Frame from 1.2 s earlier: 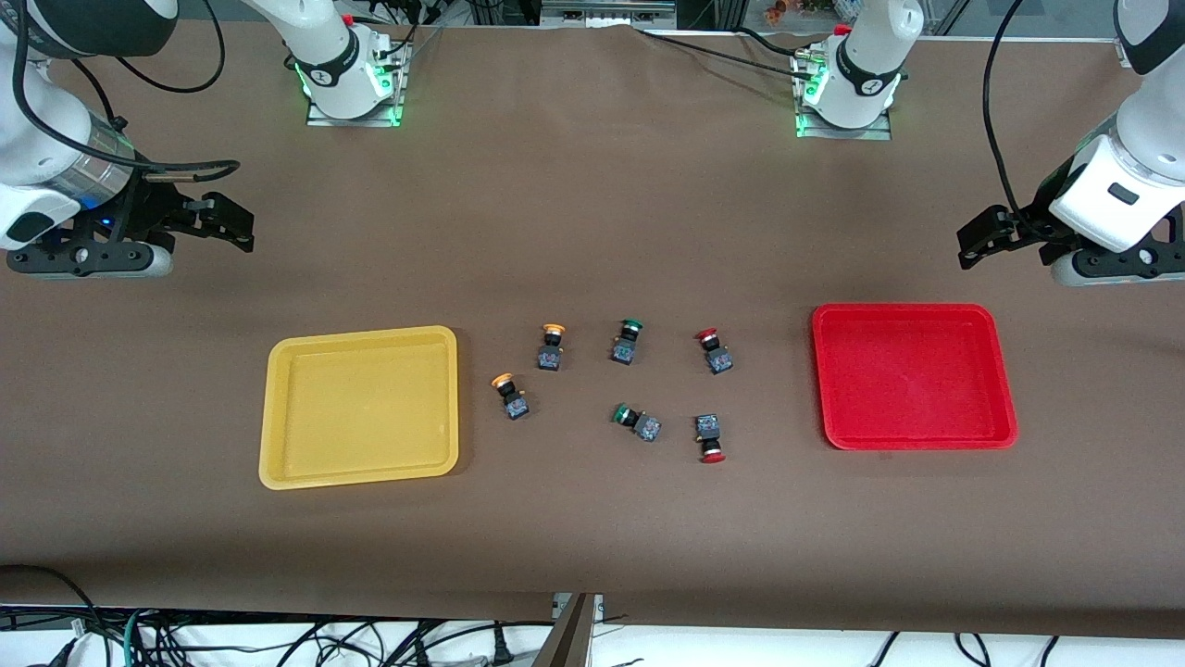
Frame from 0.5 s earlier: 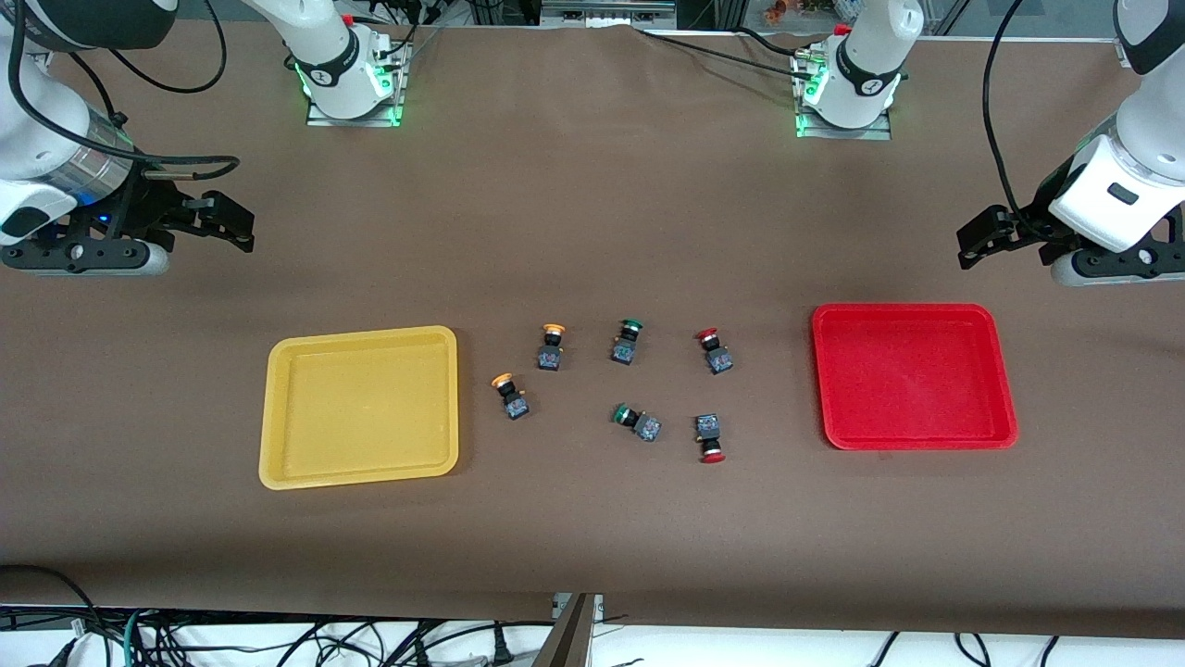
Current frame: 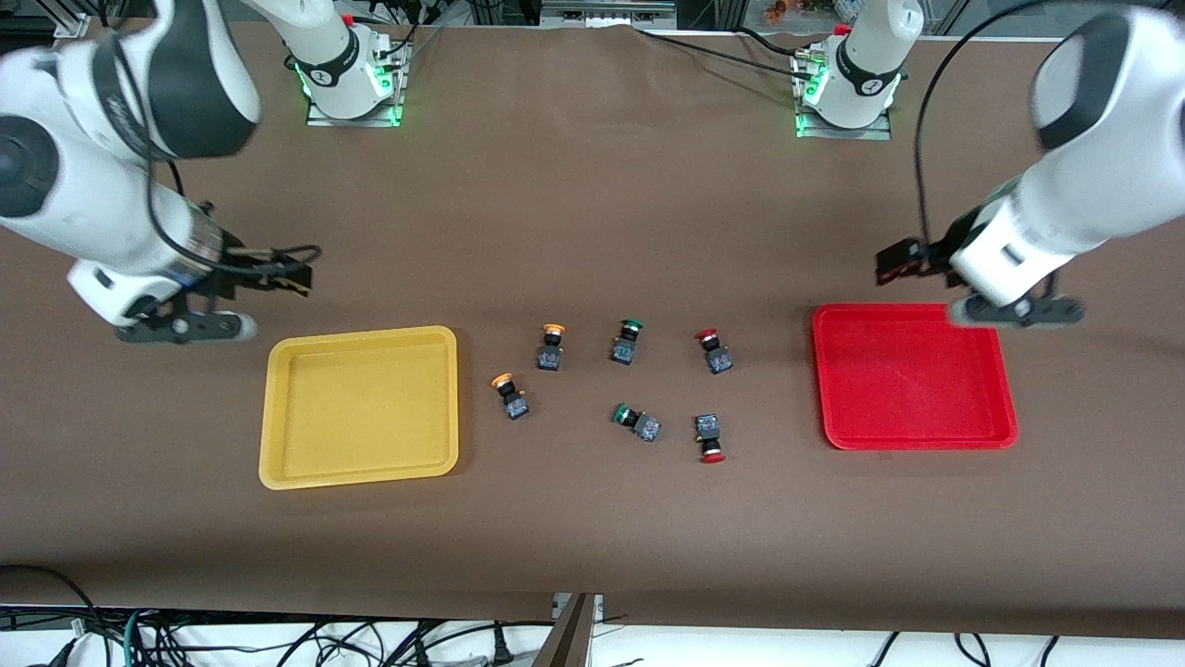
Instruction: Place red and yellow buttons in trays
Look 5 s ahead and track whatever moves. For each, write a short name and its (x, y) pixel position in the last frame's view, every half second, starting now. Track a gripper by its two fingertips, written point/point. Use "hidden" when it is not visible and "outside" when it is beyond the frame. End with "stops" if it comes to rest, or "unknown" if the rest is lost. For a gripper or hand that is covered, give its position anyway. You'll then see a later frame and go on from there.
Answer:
yellow push button: (511, 395) (511, 395) (511, 395) (511, 395) hidden hidden hidden hidden (335, 426) stops
red push button: (715, 350) (715, 350) hidden hidden hidden hidden hidden hidden (892, 378) stops
robot's left gripper: (879, 279)/(943, 281) (750, 362)/(803, 356) (696, 362)/(743, 354) (696, 356)/(734, 348) (715, 361)/(734, 357) (861, 368)/(884, 368) (877, 373)/(911, 377) (828, 391)/(884, 407) (713, 427)/(764, 439) (677, 433)/(724, 439) (698, 438)/(720, 440)
robot's right gripper: (235, 293)/(302, 291) (427, 369)/(481, 352) (474, 404)/(521, 385) (491, 407)/(528, 394) (493, 393)/(514, 387) (391, 418)/(413, 408) (336, 423)/(376, 407) (435, 379)/(482, 376) (516, 346)/(560, 354) (538, 342)/(568, 349) (498, 355)/(519, 356)

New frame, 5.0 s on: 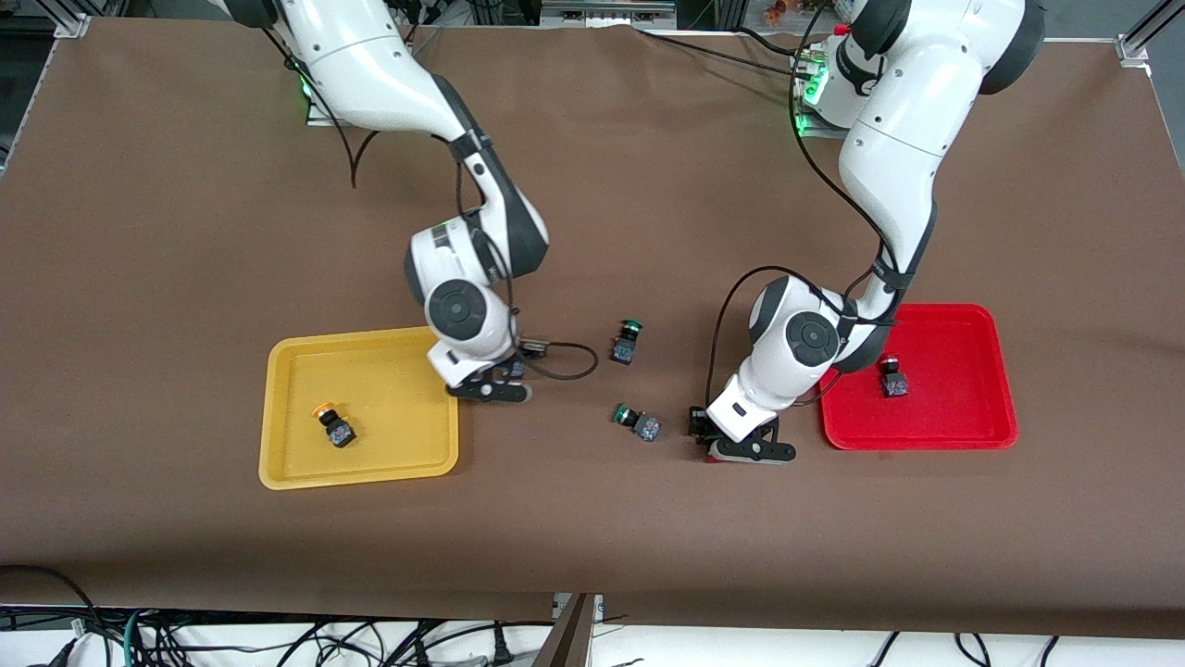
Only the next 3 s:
red push button: (711, 437) hidden hidden (937, 376) stops
robot's left gripper: (698, 439)/(719, 441) (784, 407)/(810, 409) (914, 372)/(939, 374) (927, 377)/(961, 382) (948, 367)/(1012, 380) (1030, 309)/(1112, 318) (1010, 298)/(1088, 300)
robot's right gripper: (508, 352)/(528, 354) (405, 387)/(428, 384) (385, 396)/(429, 389) (340, 359)/(399, 351) (248, 273)/(313, 263) (211, 263)/(279, 253) (196, 259)/(265, 248)

